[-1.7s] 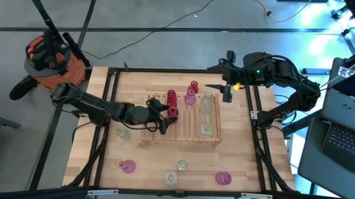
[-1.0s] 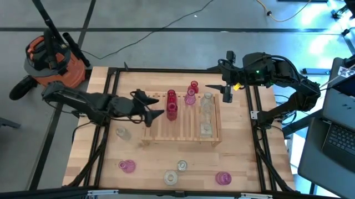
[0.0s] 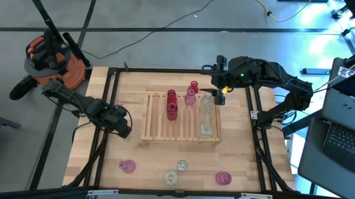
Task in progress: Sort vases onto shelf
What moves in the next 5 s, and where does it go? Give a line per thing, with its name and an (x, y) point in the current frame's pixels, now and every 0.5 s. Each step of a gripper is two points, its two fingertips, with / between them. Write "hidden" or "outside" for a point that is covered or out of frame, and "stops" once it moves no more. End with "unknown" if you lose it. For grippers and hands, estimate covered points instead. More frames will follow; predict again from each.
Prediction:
clear ribbed glass vase: (123, 133) hidden hidden (129, 115) (146, 106) (154, 100) (154, 99) (155, 100) stops
robot's left gripper: (118, 129)/(126, 134) (120, 131)/(125, 135) (122, 132)/(125, 134) (121, 116)/(125, 118) (140, 99)/(144, 103) (147, 91)/(150, 95) (147, 93)/(150, 97) (147, 94)/(150, 98) (147, 93)/(151, 99) (146, 90)/(151, 96) (141, 111)/(146, 115)

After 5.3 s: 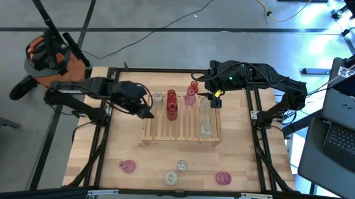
robot's left gripper: (150, 115)/(154, 117) (157, 113)/(159, 110) (161, 110)/(163, 106) (160, 107)/(162, 104) (160, 105)/(162, 102) (156, 113)/(157, 110) (135, 86)/(134, 84) (123, 68)/(123, 69) (126, 60)/(126, 60) (142, 55)/(141, 54) (140, 43)/(138, 42)
robot's right gripper: (198, 92)/(198, 81) (199, 93)/(199, 81) (199, 93)/(199, 81) (199, 93)/(199, 81) (199, 93)/(199, 81) (203, 90)/(204, 79) (203, 51)/(205, 41) (197, 60)/(197, 53) (192, 78)/(193, 71) (196, 85)/(196, 79) (192, 88)/(192, 82)

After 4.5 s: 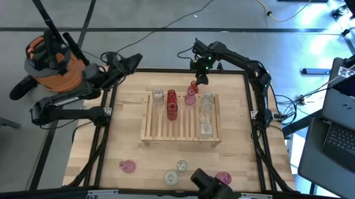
round red glass vase: (193, 88) (190, 88) (187, 88) (186, 88) (184, 88) (179, 90) (175, 94) stops
robot's left gripper: (142, 55)/(141, 54) (140, 43)/(138, 42) (138, 41)/(137, 40) (139, 42)/(138, 41) (140, 43)/(139, 43) (142, 46)/(140, 45) (143, 47)/(142, 46) (144, 49)/(143, 49) (137, 72)/(140, 70) (148, 65)/(150, 63) (148, 63)/(150, 61)
robot's right gripper: (196, 85)/(196, 79) (192, 88)/(192, 82) (188, 88)/(188, 86) (186, 87)/(186, 87) (185, 87)/(185, 86) (182, 86)/(182, 82) (178, 96)/(176, 91) (180, 91)/(179, 85) (176, 83)/(175, 77) (170, 88)/(170, 83) (176, 97)/(175, 92)

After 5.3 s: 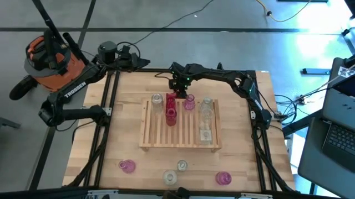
round red glass vase: (175, 96) (181, 95) (188, 94) (190, 94) (192, 94) (200, 90) (204, 87) (203, 81) (192, 67) (185, 70) (178, 100)
robot's right gripper: (176, 98)/(175, 93) (185, 94)/(184, 90) (191, 95)/(190, 90) (191, 97)/(190, 93) (188, 96)/(188, 95) (196, 96)/(194, 92) (200, 92)/(199, 90) (198, 86)/(198, 84) (186, 63)/(186, 60) (180, 69)/(179, 64) (174, 109)/(173, 104)

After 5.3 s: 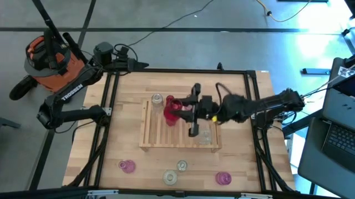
round red glass vase: (173, 111) (172, 127) (171, 144) (169, 147) (168, 143) (168, 140) (169, 139) stops
robot's right gripper: (170, 109)/(170, 104) (174, 128)/(176, 123) (166, 140)/(168, 136) (164, 143)/(166, 138) (164, 137)/(166, 133) (163, 136)/(165, 132) (163, 135)/(167, 131) (163, 134)/(166, 130) (163, 134)/(167, 129) (164, 134)/(168, 129) (162, 136)/(171, 127)

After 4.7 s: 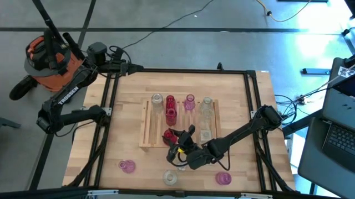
robot's left gripper: (143, 67)/(144, 68) (143, 68)/(144, 68) (143, 68)/(144, 68) (139, 64)/(138, 66) (106, 60)/(102, 63) (99, 106)/(91, 106) (99, 117)/(93, 118) (103, 94)/(97, 96) (121, 75)/(115, 76) (148, 98)/(140, 98) (141, 150)/(134, 153)
robot's right gripper: (164, 134)/(168, 129) (161, 138)/(171, 125) (158, 132)/(170, 117) (162, 115)/(178, 99) (199, 99)/(211, 88) (225, 99)/(235, 87) (220, 100)/(231, 89) (222, 100)/(232, 89) (226, 106)/(236, 94) (228, 104)/(238, 92) (232, 94)/(242, 82)

